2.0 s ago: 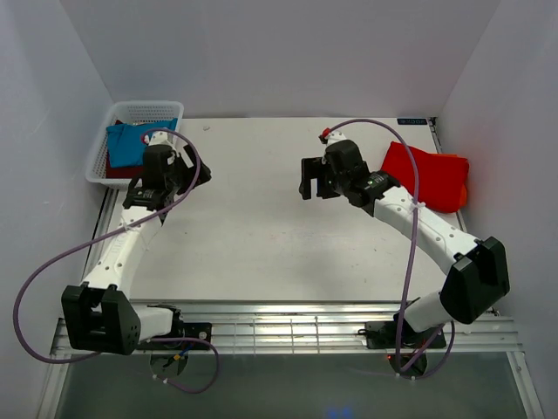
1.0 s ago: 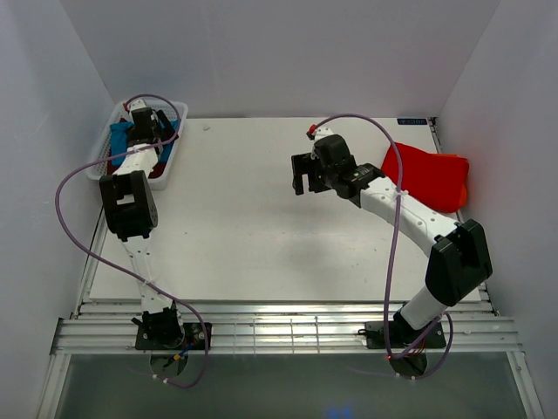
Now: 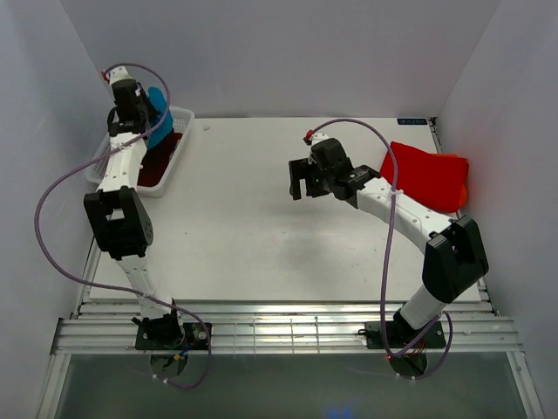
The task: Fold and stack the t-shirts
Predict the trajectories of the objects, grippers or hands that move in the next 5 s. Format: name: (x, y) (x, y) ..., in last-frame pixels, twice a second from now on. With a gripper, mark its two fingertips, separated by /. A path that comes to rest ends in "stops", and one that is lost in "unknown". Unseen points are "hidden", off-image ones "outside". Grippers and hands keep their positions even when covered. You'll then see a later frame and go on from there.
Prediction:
blue t-shirt: (153, 120) (207, 170) (241, 199) (262, 213) (244, 221) (242, 221) (254, 197) (268, 175) (280, 193) (294, 212) (294, 231)
robot's left gripper: (151, 108)/(151, 108) (194, 92)/(194, 92) (276, 170)/(276, 170) (255, 179)/(261, 178) (203, 211)/(222, 199) (194, 219)/(212, 206) (193, 216)/(211, 202) (194, 194)/(212, 180) (218, 193)/(236, 183) (246, 196)/(264, 193) (225, 225)/(244, 221)
robot's right gripper: (291, 191)/(316, 186) (293, 202)/(318, 197) (295, 203)/(320, 198) (298, 201)/(324, 196) (267, 243)/(287, 234) (254, 248)/(269, 242) (265, 236)/(265, 236) (277, 109)/(277, 109) (307, 167)/(307, 167) (349, 211)/(349, 211) (356, 279)/(357, 279)

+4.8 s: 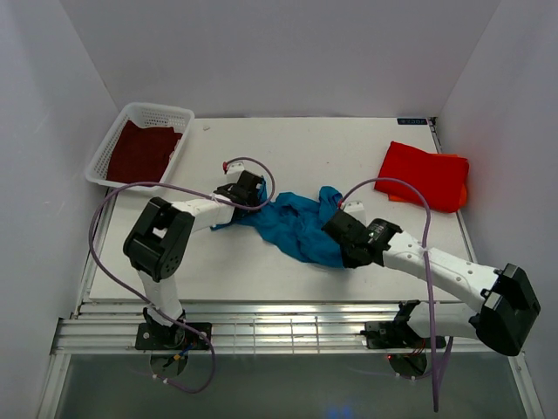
blue t-shirt: (295, 226) (292, 242) (292, 242) (292, 242) (291, 242) (291, 241) (285, 239) stops
robot's left gripper: (233, 212)/(251, 208) (223, 206)/(244, 201) (245, 195)/(255, 195) (248, 195)/(248, 195) (235, 197)/(235, 197) (213, 178)/(213, 178) (195, 175)/(195, 175) (190, 174)/(190, 174) stops
robot's right gripper: (353, 259)/(353, 259) (343, 262)/(365, 260) (333, 244)/(354, 241) (341, 239)/(361, 238) (328, 225)/(343, 223) (320, 232)/(332, 229) (323, 233)/(333, 231) (326, 249)/(336, 247) (338, 247)/(348, 246) (346, 232)/(358, 232) (342, 239)/(353, 239)

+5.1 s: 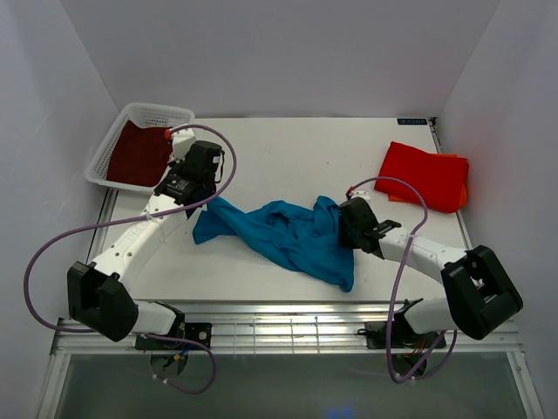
blue t-shirt: (284, 238) (285, 237) (289, 231) (255, 198) (194, 190) (199, 227) (197, 238) (197, 240) (196, 240) (194, 240) (202, 234)
robot's left gripper: (190, 174)/(190, 174) (189, 173)/(189, 173) (190, 172)/(190, 172) (187, 142)/(187, 142) (157, 97)/(157, 97) (228, 165)/(228, 165) (190, 164)/(190, 164) (176, 196)/(176, 196) (154, 192)/(154, 192) (144, 196)/(144, 196) (141, 198)/(141, 198)
robot's right gripper: (342, 239)/(353, 239) (346, 242)/(351, 242) (354, 215)/(357, 215) (371, 137)/(374, 137) (427, 95)/(432, 95) (328, 196)/(333, 194) (251, 218)/(257, 215) (209, 223)/(216, 219) (204, 232)/(211, 227) (210, 231)/(218, 226) (217, 232)/(218, 232)

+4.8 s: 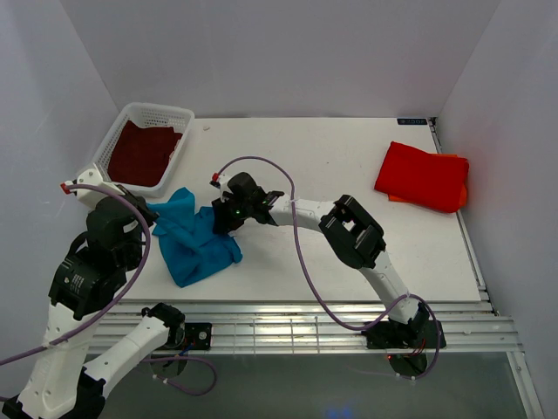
blue t-shirt: (194, 240) (217, 221) (246, 196) (280, 208) (300, 215) (318, 208) (316, 220) (304, 198) (305, 169) (312, 170) (316, 170)
robot's left gripper: (142, 197)/(142, 197) (145, 200)/(145, 200) (158, 191)/(158, 191) (142, 174)/(142, 174) (126, 156)/(126, 156) (165, 147)/(165, 147) (209, 154)/(209, 154) (230, 119)/(230, 119) (214, 70)/(214, 70) (213, 101)/(213, 101) (218, 163)/(218, 163)
robot's right gripper: (214, 231)/(218, 228) (222, 219)/(222, 219) (294, 139)/(294, 139) (386, 135)/(386, 135) (454, 118)/(454, 118) (445, 111)/(445, 111) (370, 140)/(370, 140) (357, 112)/(357, 112) (377, 41)/(377, 41) (391, 57)/(391, 57) (372, 148)/(372, 148)

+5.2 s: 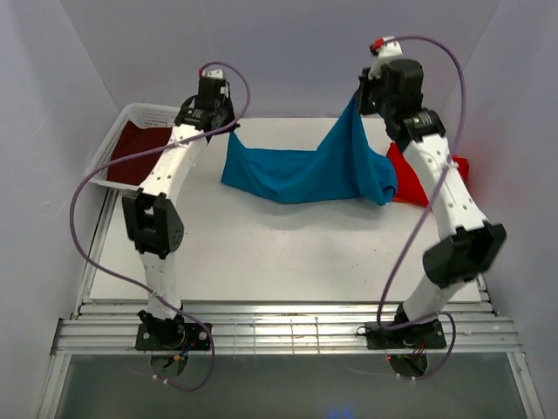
blue t-shirt: (316, 168) (307, 116) (300, 164) (283, 194) (290, 212) (291, 219) stops
robot's left gripper: (233, 126)/(233, 126) (219, 65)/(219, 65) (225, 162)/(225, 162) (207, 205)/(207, 205) (185, 235)/(202, 226) (198, 206)/(198, 206) (213, 206)/(213, 206) (203, 207)/(203, 207) (200, 209)/(200, 209) (208, 192)/(208, 192) (213, 207)/(213, 207)
robot's right gripper: (355, 94)/(355, 94) (362, 39)/(362, 39) (334, 146)/(334, 146) (323, 225)/(323, 225) (337, 288)/(337, 288) (324, 259)/(353, 253) (348, 210)/(348, 210) (337, 220)/(337, 220) stops

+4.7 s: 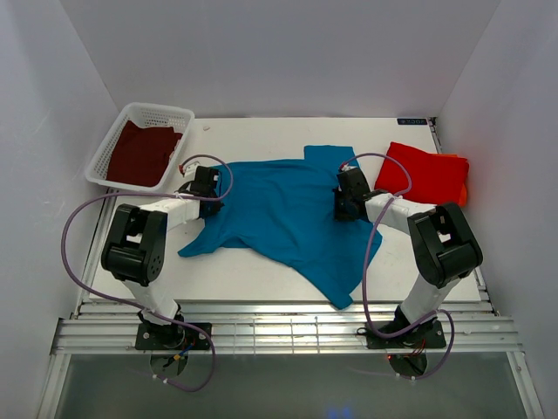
blue t-shirt: (291, 219) (293, 219) (294, 221) (295, 222) (295, 222) (292, 229) (290, 235) stops
robot's left gripper: (213, 209)/(213, 209) (210, 208)/(210, 208) (197, 209)/(197, 209) (212, 206)/(212, 206) (233, 211)/(233, 211) (224, 226)/(224, 226) (226, 196)/(226, 196) (229, 187)/(229, 187) (217, 196)/(217, 196) (211, 198)/(211, 198) (207, 197)/(207, 197)
robot's right gripper: (338, 217)/(338, 217) (343, 219)/(343, 219) (349, 219)/(349, 219) (353, 217)/(353, 217) (347, 215)/(347, 215) (344, 227)/(344, 227) (343, 192)/(350, 192) (351, 165)/(362, 166) (354, 152)/(364, 154) (347, 159)/(354, 161) (349, 162)/(349, 162)

